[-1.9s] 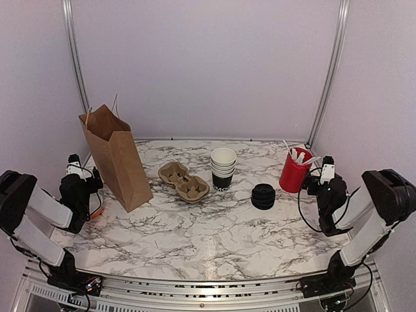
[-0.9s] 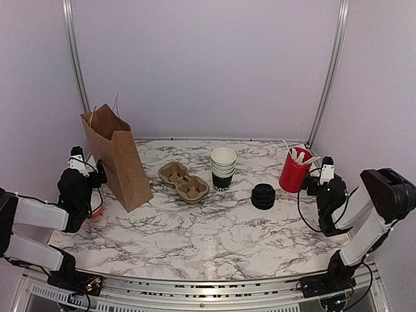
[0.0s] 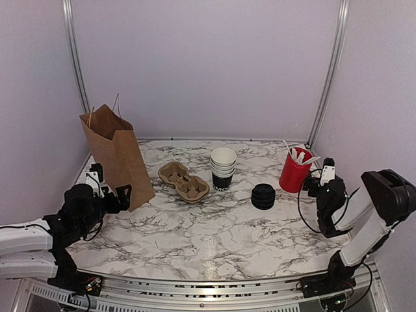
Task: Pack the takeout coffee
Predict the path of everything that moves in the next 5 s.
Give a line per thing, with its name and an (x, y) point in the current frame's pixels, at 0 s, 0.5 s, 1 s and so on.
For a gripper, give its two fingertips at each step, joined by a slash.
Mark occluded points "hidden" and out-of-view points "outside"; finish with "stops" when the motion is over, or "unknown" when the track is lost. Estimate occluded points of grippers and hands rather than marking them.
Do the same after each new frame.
black paper coffee cup: (223, 164) (223, 164) (223, 164) (223, 164) (223, 164) (223, 164) (223, 164) (223, 164) (222, 163) (222, 155) (224, 139)
robot's left gripper: (108, 188)/(130, 187) (135, 186)/(159, 189) (126, 170)/(152, 167) (127, 176)/(152, 173) (127, 183)/(152, 180) (130, 183)/(155, 180) (139, 172)/(165, 169) stops
robot's right gripper: (309, 172)/(332, 175) (306, 150)/(330, 156) (306, 161)/(333, 169) (271, 173)/(300, 174) (248, 170)/(275, 168) (232, 143)/(250, 144) (232, 151)/(240, 152) (232, 153)/(236, 153) (234, 156)/(234, 156) (233, 147)/(233, 148) (235, 128)/(235, 128)

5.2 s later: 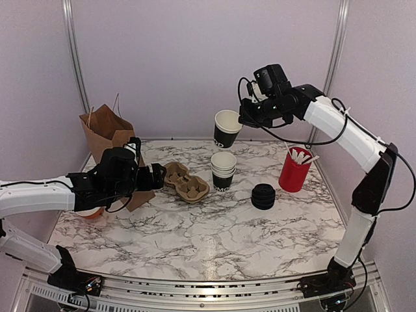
black paper coffee cup: (227, 129) (225, 166) (217, 202) (212, 224) stops
robot's left gripper: (140, 173)/(165, 170) (140, 171)/(164, 166) (134, 178)/(158, 171) (135, 166)/(158, 159) (137, 167)/(160, 160) stops
robot's right gripper: (240, 121)/(240, 121) (235, 149)/(235, 149) (226, 204)/(226, 204) (220, 210)/(221, 210) (220, 210)/(226, 208) (232, 194)/(239, 192) (256, 188)/(277, 186) (254, 189)/(274, 187) (255, 186)/(269, 185) (246, 185)/(265, 182) (248, 195)/(267, 192)

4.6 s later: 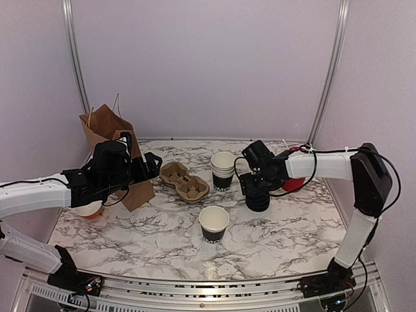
black plastic lid: (257, 193) (258, 195) (259, 197) (259, 199) (259, 201) (258, 203) (257, 202) hidden hidden hidden (258, 193)
robot's right gripper: (244, 188)/(264, 184) (249, 195)/(267, 192) (252, 189)/(270, 187) (251, 181)/(269, 180) (252, 186)/(271, 185) (252, 192)/(272, 191) (245, 200)/(266, 195) (247, 208)/(269, 201) (248, 208)/(267, 201) (249, 203)/(266, 197) (252, 194)/(269, 190)

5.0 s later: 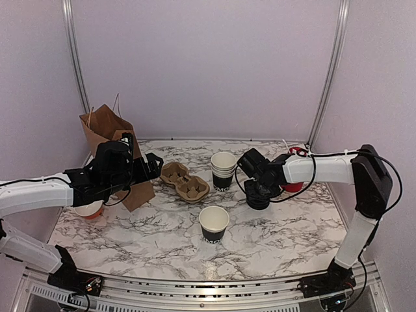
black plastic lid: (258, 193) (257, 192) (257, 191) (257, 191) (257, 191) (258, 188) (258, 182) (240, 187) (221, 206) (217, 215) (216, 217)
robot's left gripper: (139, 169)/(162, 161) (139, 168)/(162, 161) (139, 168)/(161, 160) (139, 168)/(161, 160) (139, 168)/(161, 160) (139, 168)/(161, 160) (139, 168)/(161, 160) (139, 169)/(161, 161) (140, 173)/(162, 166) (147, 191)/(168, 187) (153, 198)/(174, 193)
robot's right gripper: (251, 193)/(269, 190) (248, 189)/(266, 187) (250, 191)/(268, 189) (249, 191)/(268, 188) (249, 193)/(269, 189) (252, 192)/(269, 189) (253, 179)/(270, 176) (230, 181)/(248, 175) (210, 213)/(228, 203) (207, 217)/(225, 206) (206, 221)/(223, 210)

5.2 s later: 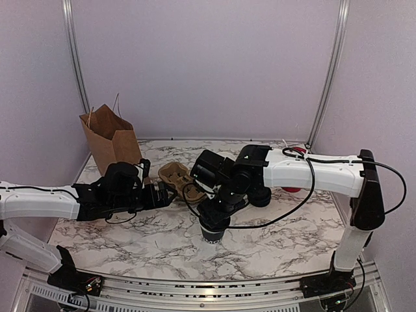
robot's left gripper: (156, 198)/(177, 193) (159, 201)/(180, 196) (158, 203)/(179, 199) (158, 204)/(180, 199) (158, 205)/(179, 200) (158, 205)/(179, 200) (158, 206)/(180, 201) (158, 207)/(180, 202) (161, 208)/(183, 204) (174, 207)/(195, 204) (180, 212)/(200, 210)
robot's right gripper: (205, 223)/(223, 211) (202, 220)/(220, 208) (202, 221)/(220, 209) (199, 218)/(217, 205) (201, 218)/(219, 204) (202, 219)/(220, 205) (203, 222)/(221, 209) (202, 222)/(222, 207) (203, 210)/(225, 196) (237, 203)/(254, 200) (230, 210)/(245, 208)

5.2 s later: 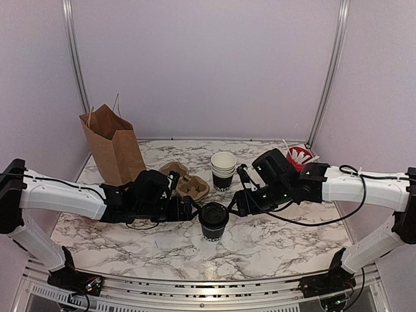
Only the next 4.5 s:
black paper coffee cup: (213, 223) (214, 223) (214, 223) (214, 224) (214, 223) (214, 223) (214, 223) (215, 224) (220, 225) (226, 225)
black plastic lid: (214, 214) (215, 214) (215, 215) (214, 215) (215, 214) (214, 214) (214, 214) (214, 215) (219, 216) (226, 216)
robot's right gripper: (229, 209)/(243, 208) (228, 211)/(243, 210) (229, 214)/(243, 212) (228, 214)/(242, 213) (229, 214)/(243, 213) (226, 215)/(240, 212) (226, 216)/(240, 214) (226, 213)/(242, 210) (221, 199)/(237, 195) (223, 201)/(238, 196)

